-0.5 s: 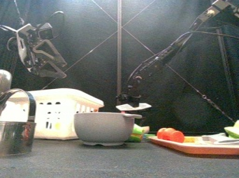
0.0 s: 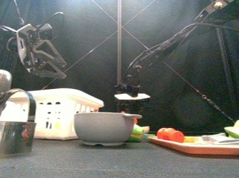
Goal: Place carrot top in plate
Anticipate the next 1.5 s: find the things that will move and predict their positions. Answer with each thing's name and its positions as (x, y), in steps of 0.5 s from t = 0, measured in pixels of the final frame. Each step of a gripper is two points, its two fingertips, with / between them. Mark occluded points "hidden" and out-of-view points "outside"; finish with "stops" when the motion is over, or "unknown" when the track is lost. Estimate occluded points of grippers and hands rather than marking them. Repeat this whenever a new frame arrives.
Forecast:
orange toy carrot top: (132, 120) (132, 99) (168, 97) (188, 113)
right gripper: (127, 123)/(134, 121) (124, 102)/(134, 98) (159, 98)/(172, 96) (181, 112)/(193, 110)

